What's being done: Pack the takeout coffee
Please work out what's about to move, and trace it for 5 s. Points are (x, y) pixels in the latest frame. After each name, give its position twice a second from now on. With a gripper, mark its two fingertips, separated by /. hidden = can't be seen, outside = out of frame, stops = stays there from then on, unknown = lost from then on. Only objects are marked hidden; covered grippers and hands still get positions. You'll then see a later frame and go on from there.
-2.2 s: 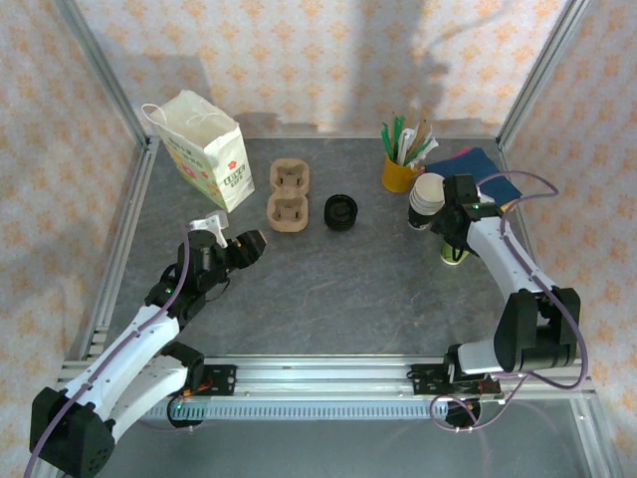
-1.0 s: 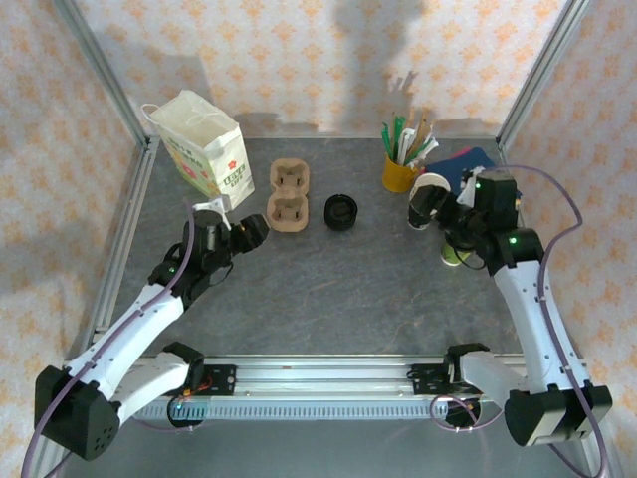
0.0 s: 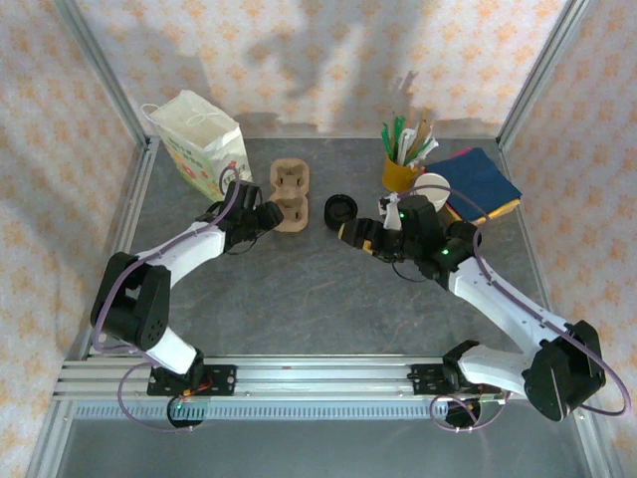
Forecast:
brown pulp cup carrier: (289, 194) (289, 194) (290, 192) (290, 190) (292, 180) (298, 174) (309, 196) (316, 219) stops
robot's left gripper: (262, 224)/(277, 215) (270, 220)/(280, 213) (273, 215)/(282, 209) (272, 209)/(278, 205) (274, 196)/(274, 196) (274, 185)/(274, 185) (280, 215)/(280, 215) (281, 228)/(281, 228) stops
robot's right gripper: (341, 233)/(360, 242) (340, 233)/(359, 241) (340, 232)/(359, 241) (340, 232)/(359, 241) (340, 232)/(360, 241) (341, 212)/(362, 217) (325, 202)/(348, 198) (311, 221)/(333, 210) (312, 226)/(332, 215) (309, 230)/(331, 219) (308, 231)/(329, 220)

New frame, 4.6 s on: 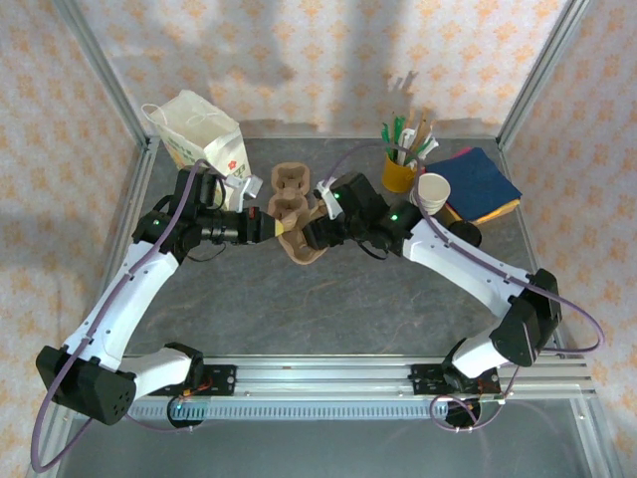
brown pulp cup carrier: (316, 224) (316, 224) (318, 223) (320, 221) (326, 226) (333, 234) (335, 236) (335, 236) (336, 236) (339, 239) (345, 237)
white printed paper bag: (203, 151) (203, 151) (203, 151) (203, 151) (203, 151) (203, 151) (203, 151) (204, 151) (205, 156) (201, 199) (213, 231)
robot's left gripper: (281, 229)/(281, 229) (281, 228)/(281, 228) (282, 226)/(282, 226) (281, 221)/(285, 220) (231, 175)/(251, 168) (162, 154)/(183, 139) (168, 145)/(186, 132) (176, 147)/(186, 140) (179, 145)/(179, 145) (171, 189)/(172, 189) (191, 226)/(191, 226)
robot's right gripper: (309, 233)/(331, 221) (307, 230)/(329, 219) (310, 227)/(327, 219) (316, 223)/(329, 217) (323, 228)/(335, 222) (330, 235)/(342, 229) (332, 238)/(344, 232) (333, 238)/(344, 232) (332, 238)/(344, 233) (335, 240)/(346, 234) (341, 242)/(352, 237)

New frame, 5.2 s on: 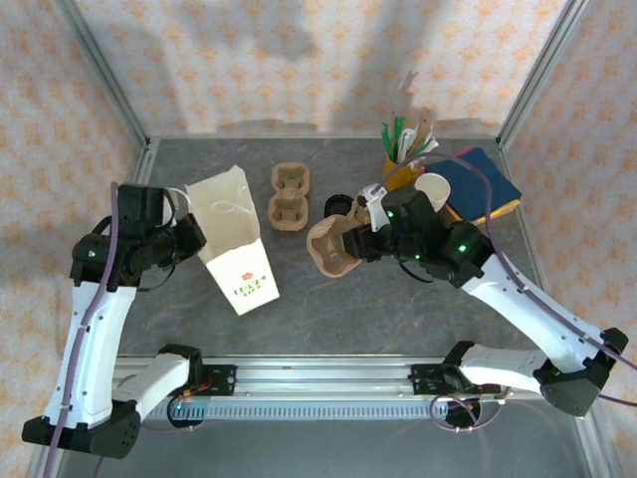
brown pulp cup carrier: (348, 233) (355, 221) (358, 216) (358, 215) (357, 215) (336, 218) (325, 220) (322, 231) (320, 237) (318, 242) (317, 245)
white printed paper bag: (230, 239) (269, 265) (301, 262) (314, 256) (316, 252) (309, 253) (308, 257) stops
robot's left gripper: (200, 238)/(200, 238) (250, 256)/(250, 256) (294, 247)/(294, 247) (299, 235)/(300, 235) (299, 239)/(299, 239) (282, 243)/(283, 243) (282, 245)/(282, 245) (284, 246)/(284, 246) stops
robot's right gripper: (345, 237)/(356, 232) (352, 226)/(363, 221) (355, 219)/(367, 214) (356, 220)/(367, 214) (355, 219)/(367, 213) (333, 221)/(344, 214) (316, 224)/(324, 215) (315, 241)/(322, 231) (316, 246)/(322, 235) (318, 253)/(324, 243) (316, 258)/(322, 248)

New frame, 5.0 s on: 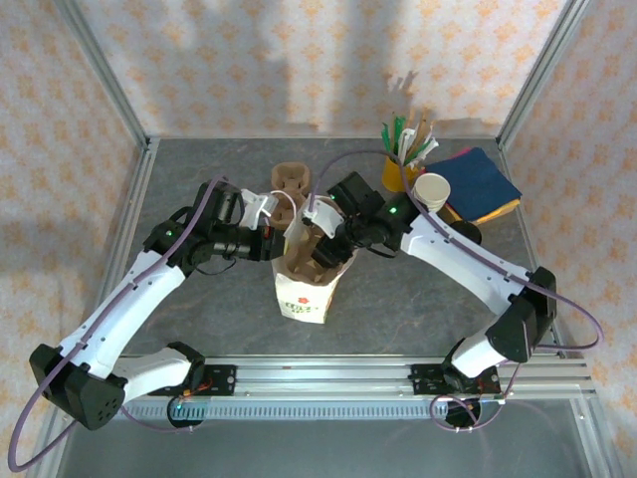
brown pulp cup carrier: (317, 245) (316, 250) (320, 235) (324, 222) (331, 213) (320, 241) (317, 250) (316, 261) (315, 266) (314, 269) (315, 272)
robot's right gripper: (316, 257)/(323, 247) (315, 260)/(322, 249) (319, 243)/(327, 232) (326, 230)/(334, 219) (329, 222)/(338, 210) (320, 249)/(328, 236) (317, 260)/(324, 248) (314, 270)/(321, 259) (312, 275)/(320, 264) (311, 278)/(319, 267) (313, 283)/(321, 273)

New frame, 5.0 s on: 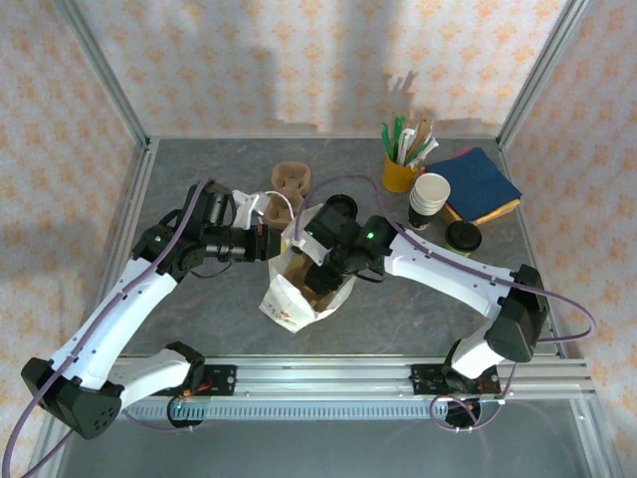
robot's left gripper: (285, 246)/(285, 246) (284, 245)/(285, 245) (283, 245)/(283, 245) (282, 244)/(283, 244) (282, 244)/(282, 244) (270, 241)/(284, 238) (226, 210)/(252, 205) (213, 202)/(242, 198) (210, 185)/(239, 183) (207, 178)/(235, 178) (209, 177)/(238, 177)
robot's right gripper: (313, 283)/(321, 273) (309, 284)/(317, 274) (304, 285)/(314, 272) (293, 276)/(311, 256) (288, 251)/(311, 237) (331, 220)/(353, 226) (334, 235)/(356, 243) (335, 236)/(342, 238) (338, 233)/(338, 233) (328, 244)/(328, 244) (327, 238)/(327, 238)

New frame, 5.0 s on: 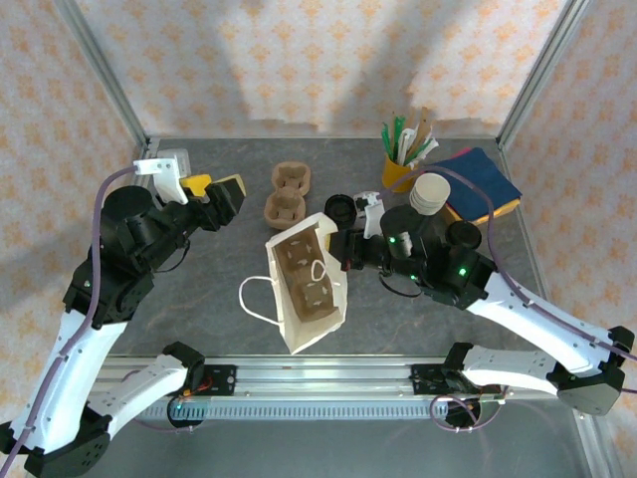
brown pulp cup carrier: (307, 274) (314, 272) (319, 276) (324, 279) (328, 281) (328, 281) (329, 283) (330, 287) (331, 291) (331, 292) (329, 285)
white printed paper bag: (307, 281) (310, 267) (318, 269) (325, 272) (328, 276) (329, 276) (332, 277) (335, 277) stops
robot's left gripper: (209, 177)/(238, 177) (220, 178)/(247, 180) (259, 189)/(279, 188) (334, 228)/(342, 229) (334, 266)/(338, 267) (333, 285)/(336, 286) (338, 292)/(340, 293) (340, 299)/(342, 300) (342, 305)/(344, 306) (344, 307)/(346, 308) (343, 294)/(345, 295)
robot's right gripper: (327, 238)/(327, 238) (341, 231)/(341, 231) (360, 234)/(360, 234) (365, 244)/(365, 244) (368, 246)/(368, 246) (368, 248)/(368, 248) (371, 250)/(371, 250) (374, 249)/(374, 249) stops

